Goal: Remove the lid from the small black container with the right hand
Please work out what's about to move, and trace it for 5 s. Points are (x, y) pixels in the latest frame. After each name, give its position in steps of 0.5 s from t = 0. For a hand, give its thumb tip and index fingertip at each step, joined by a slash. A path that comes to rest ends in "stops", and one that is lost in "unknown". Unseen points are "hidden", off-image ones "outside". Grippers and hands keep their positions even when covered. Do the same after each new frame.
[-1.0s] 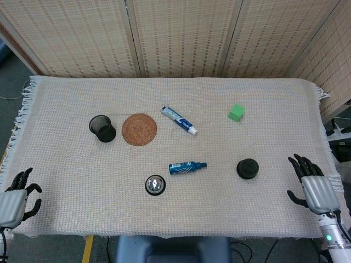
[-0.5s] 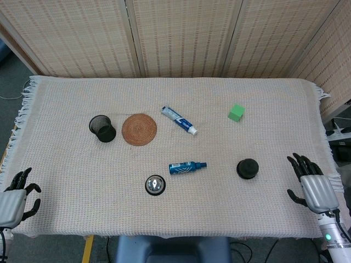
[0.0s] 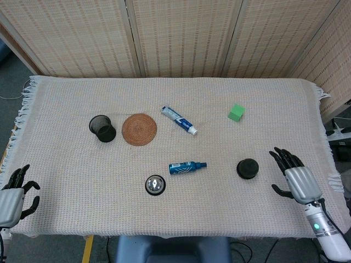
black cup-shaped lid: (248, 168) (248, 168) (248, 168) (248, 168) (249, 168) (248, 164) (248, 158) (251, 155) (252, 153) (246, 156) (253, 170)
black container base with dice: (247, 169) (247, 169) (247, 169) (247, 169) (248, 169) (247, 165) (246, 158) (250, 155) (251, 153) (243, 157) (252, 170)
right robot hand: (273, 185)/(270, 152) (254, 180)/(249, 149) (245, 180)/(239, 151) (245, 181)/(238, 152) (245, 179)/(240, 154) (245, 175)/(242, 154) (244, 169)/(241, 147) (248, 166)/(245, 145) (248, 164)/(246, 142) (241, 169)/(241, 143) (250, 181)/(246, 159)

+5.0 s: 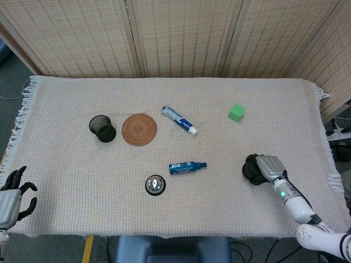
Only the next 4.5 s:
black cup-shaped lid: (253, 170) (249, 169) (249, 171) (249, 172) (249, 173) (249, 173) (254, 173) (266, 174) (273, 179) (274, 180)
right robot hand: (250, 181)/(246, 159) (246, 180)/(242, 160) (246, 182)/(241, 161) (249, 183)/(242, 158) (251, 183)/(243, 153) (252, 183)/(246, 156) (257, 182)/(252, 161) (268, 183)/(265, 162) (275, 188)/(271, 165) (277, 189)/(271, 157)

